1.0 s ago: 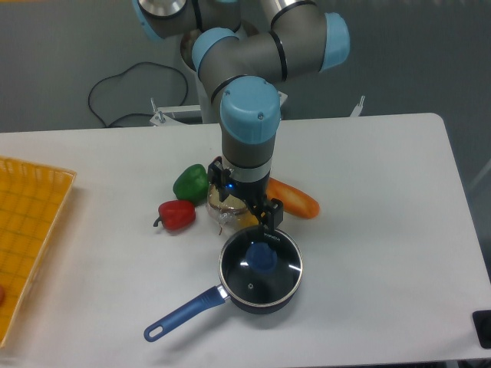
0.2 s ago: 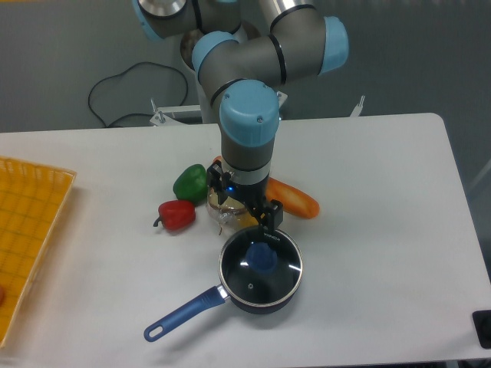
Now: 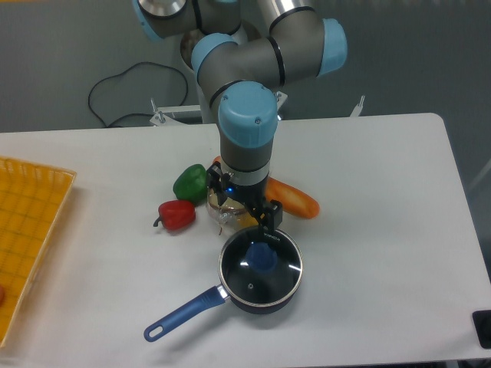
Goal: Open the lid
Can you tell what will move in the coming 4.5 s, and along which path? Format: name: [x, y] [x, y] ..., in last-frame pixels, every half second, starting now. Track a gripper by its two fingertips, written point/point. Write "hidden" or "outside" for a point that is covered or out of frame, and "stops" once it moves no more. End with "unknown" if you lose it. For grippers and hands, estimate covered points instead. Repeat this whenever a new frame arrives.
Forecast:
gripper: [261, 230]/[224, 205] [257, 223]/[222, 199] [259, 232]/[221, 210] [270, 252]/[234, 227] [276, 266]/[241, 239] [283, 271]/[248, 244] [282, 273]/[246, 247] [282, 273]/[247, 246] [280, 272]/[249, 250] [274, 270]/[252, 256]

